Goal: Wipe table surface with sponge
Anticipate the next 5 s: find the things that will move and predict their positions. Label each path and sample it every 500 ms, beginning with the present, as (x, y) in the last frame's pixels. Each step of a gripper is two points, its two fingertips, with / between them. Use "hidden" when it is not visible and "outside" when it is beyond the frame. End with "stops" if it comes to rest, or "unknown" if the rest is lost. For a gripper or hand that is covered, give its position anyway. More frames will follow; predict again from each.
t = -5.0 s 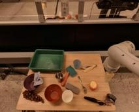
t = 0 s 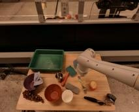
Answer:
blue plastic cup: (77, 64) (77, 64) (77, 64) (77, 64) (77, 64) (77, 64) (77, 64) (77, 64) (77, 63) (77, 62) (76, 61)
robot's right gripper: (83, 81)/(76, 69) (82, 80)/(76, 67) (83, 77)/(76, 66) (82, 75)/(75, 64) (82, 74)/(75, 63) (83, 72)/(75, 61) (82, 71)/(75, 61) (82, 70)/(74, 60) (80, 70)/(72, 60) (78, 71)/(70, 61) (77, 72)/(69, 62)

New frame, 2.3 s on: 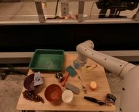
blue plastic cup: (77, 64) (77, 64) (77, 65) (77, 64) (77, 63) (76, 62) stops
robot's right gripper: (82, 72)/(75, 61) (82, 71)/(75, 61) (82, 70)/(74, 61) (81, 70)/(73, 60) (78, 70)/(70, 61) (77, 71)/(69, 62) (77, 72)/(68, 62) (76, 73)/(68, 63) (76, 74)/(68, 65) (76, 74)/(67, 65) (75, 74)/(68, 66)

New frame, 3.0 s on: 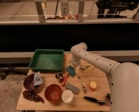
robot's right gripper: (77, 72)/(68, 62) (76, 73)/(68, 63) (76, 74)/(68, 65) (76, 74)/(67, 65) (75, 74)/(68, 66) (73, 71)/(70, 68) (72, 69)/(71, 68) (72, 69)/(71, 67) (73, 69)/(70, 66) (73, 68)/(71, 66) (73, 67)/(72, 67)

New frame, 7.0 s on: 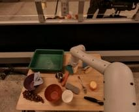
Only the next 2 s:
teal sponge: (70, 69) (74, 70) (77, 70) (76, 69) (72, 65)
robot's right gripper: (70, 68)/(70, 68) (72, 71)/(72, 70) (80, 70)/(79, 69) (79, 65)/(78, 64) (72, 64)/(72, 63)

